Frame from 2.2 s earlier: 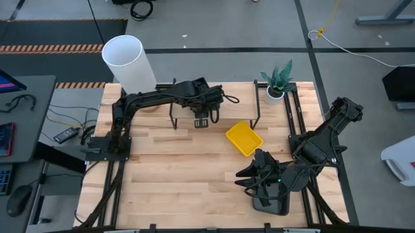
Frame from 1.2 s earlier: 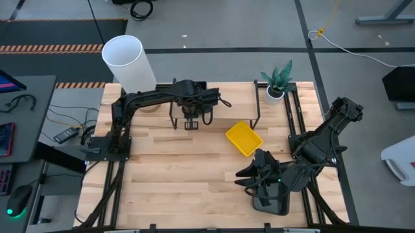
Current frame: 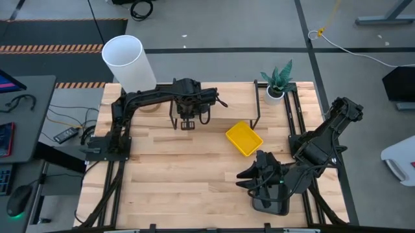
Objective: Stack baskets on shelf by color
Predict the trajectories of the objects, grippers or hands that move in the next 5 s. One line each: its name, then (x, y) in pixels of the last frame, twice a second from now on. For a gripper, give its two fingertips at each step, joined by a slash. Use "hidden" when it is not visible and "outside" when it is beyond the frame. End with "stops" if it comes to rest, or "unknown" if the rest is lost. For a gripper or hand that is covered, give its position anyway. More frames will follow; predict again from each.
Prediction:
robot's left gripper: (187, 115)/(187, 116) (187, 116)/(187, 117) (187, 115)/(187, 116) (182, 116)/(182, 118) (181, 115)/(181, 118) (181, 112)/(182, 121) (178, 105)/(181, 116) (193, 112)/(195, 122) (192, 127)/(194, 136) (193, 126)/(193, 133) (193, 131)/(193, 138)
robot's right gripper: (236, 184)/(236, 177) (236, 184)/(236, 178) (236, 183)/(236, 176) (236, 183)/(236, 177) (236, 184)/(236, 177) (236, 183)/(236, 176) (235, 182)/(235, 175) (232, 171)/(234, 166) (237, 159)/(238, 153) (246, 149)/(246, 142) (250, 151)/(248, 142)

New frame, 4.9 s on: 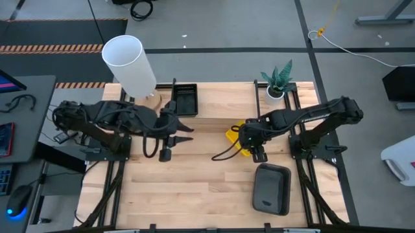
yellow basket: (244, 138) (244, 138) (244, 138) (244, 138) (244, 137) (244, 137) (241, 139) (238, 141) (234, 126) (243, 104) (237, 98)
robot's left gripper: (193, 131)/(193, 138) (189, 129)/(189, 135) (173, 118)/(172, 124) (167, 117)/(166, 123) stops
robot's right gripper: (248, 151)/(247, 142) (251, 152)/(249, 144) (253, 155)/(249, 148) (252, 158)/(248, 151) (252, 158)/(248, 153) (251, 157)/(250, 155) (246, 155)/(245, 154) (243, 162)/(242, 161) (237, 145)/(236, 144) (236, 121)/(236, 120) (231, 114)/(231, 113)

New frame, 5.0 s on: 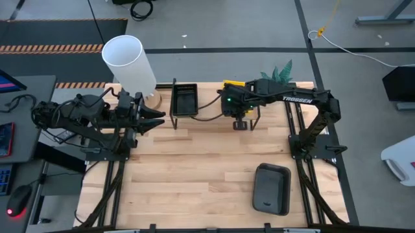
yellow basket: (237, 98) (227, 97) (220, 97) (219, 97) (219, 97) (219, 97) (212, 97) (208, 96) stops
robot's right gripper: (231, 114)/(231, 113) (220, 113)/(220, 112) (214, 112)/(214, 109) (215, 107)/(216, 101) (233, 89)/(236, 84) (238, 97)/(241, 93) (225, 106)/(227, 102) (220, 101)/(221, 97) (227, 107)/(228, 103) (232, 131)/(232, 128) (243, 154)/(243, 150)

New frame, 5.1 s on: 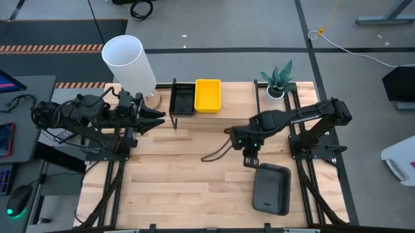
large dark gray basket: (272, 189) (272, 189) (272, 189) (272, 189) (271, 189) (270, 188) (262, 172) (253, 152) (244, 132) (245, 111) (245, 101)
robot's right gripper: (245, 158)/(245, 154) (260, 159)/(261, 150) (268, 166)/(270, 157) (270, 171)/(272, 163) (270, 172)/(271, 165) (269, 169)/(269, 168) (263, 160)/(263, 160) (257, 138)/(257, 138) (240, 115)/(240, 114) (241, 95)/(241, 94) (242, 84)/(242, 83)

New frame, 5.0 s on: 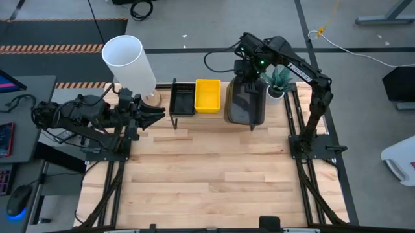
large dark gray basket: (245, 101) (246, 97) (243, 96) (243, 93) stops
robot's left gripper: (165, 110)/(165, 114) (165, 110)/(165, 114) (165, 111)/(165, 115) (165, 111)/(165, 115) (165, 112)/(165, 116) (166, 113)/(166, 118) (168, 115)/(168, 121) (157, 108)/(157, 112) (149, 109)/(149, 112) (149, 112)/(148, 114) (152, 115)/(151, 117)
robot's right gripper: (242, 84)/(242, 83) (241, 82)/(241, 81) (238, 78)/(237, 74) (238, 73)/(238, 68) (238, 72)/(238, 66) (238, 69)/(239, 64) (233, 73)/(235, 68) (218, 92)/(219, 86) (209, 116)/(210, 110) (224, 122)/(224, 118) (239, 124)/(239, 121)

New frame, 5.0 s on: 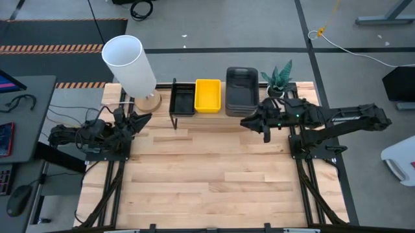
robot's left gripper: (152, 115)/(151, 117) (152, 115)/(151, 116) (153, 116)/(153, 118) (154, 117)/(153, 118) (154, 117)/(154, 119) (157, 121)/(157, 122) (158, 126)/(159, 127) stops
robot's right gripper: (239, 124)/(239, 121) (248, 125)/(248, 125) (258, 124)/(258, 124) (263, 123)/(263, 123) (261, 125)/(261, 125) stops

